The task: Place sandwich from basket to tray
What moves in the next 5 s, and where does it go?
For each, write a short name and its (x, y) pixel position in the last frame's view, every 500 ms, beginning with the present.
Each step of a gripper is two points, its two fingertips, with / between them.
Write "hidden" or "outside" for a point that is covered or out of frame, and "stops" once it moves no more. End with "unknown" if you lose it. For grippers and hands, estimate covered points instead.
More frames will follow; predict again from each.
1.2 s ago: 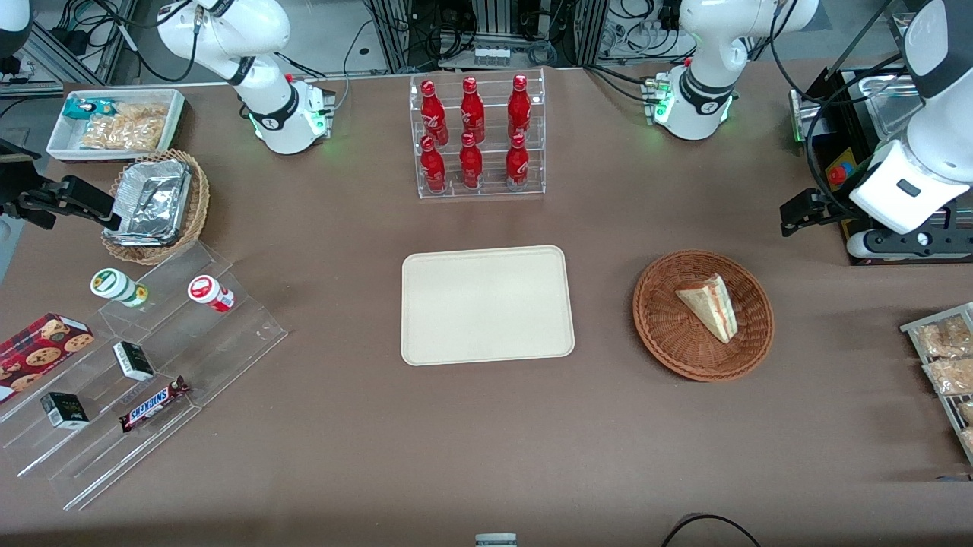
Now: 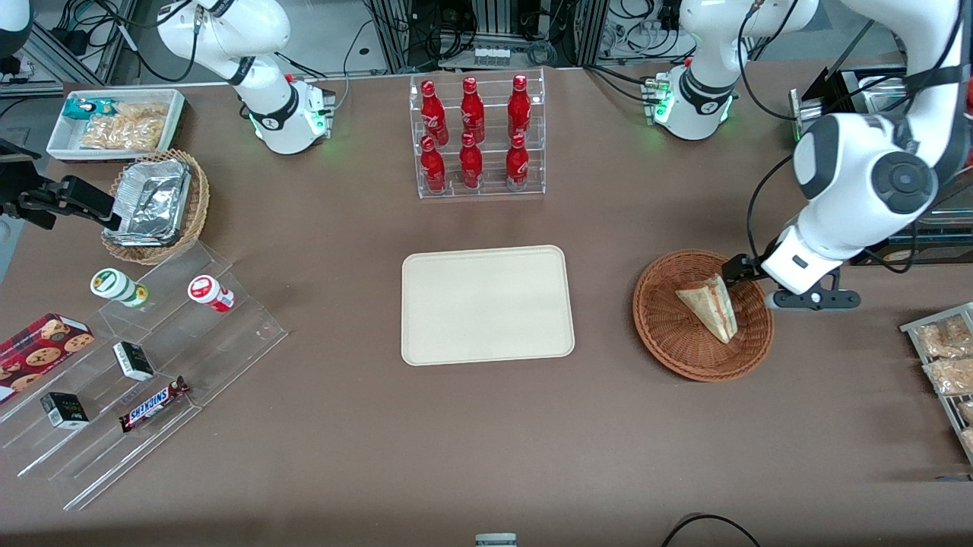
triangular sandwich: (710, 305) (710, 305) (710, 305) (710, 305) (708, 306) (688, 309) (612, 312) (542, 309) (501, 300) (492, 301) (485, 302)
gripper: (730, 283)/(778, 283) (715, 291)/(756, 278) (706, 306)/(736, 282) (696, 308)/(724, 282) (701, 304)/(714, 292) (687, 295)/(693, 292) (611, 295)/(618, 293) (537, 290)/(544, 289) (489, 280)/(495, 279) (482, 285)/(489, 284) (463, 289)/(496, 283)

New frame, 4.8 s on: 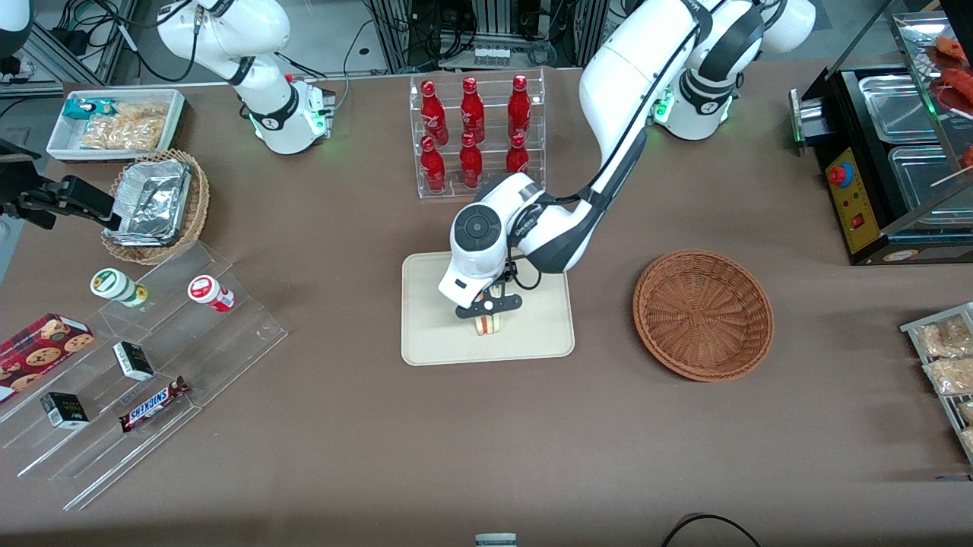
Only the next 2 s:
gripper: (471, 289)/(494, 284) (473, 284)/(515, 275) (551, 294)/(596, 280) (634, 290)/(682, 282) (708, 258)/(760, 255)

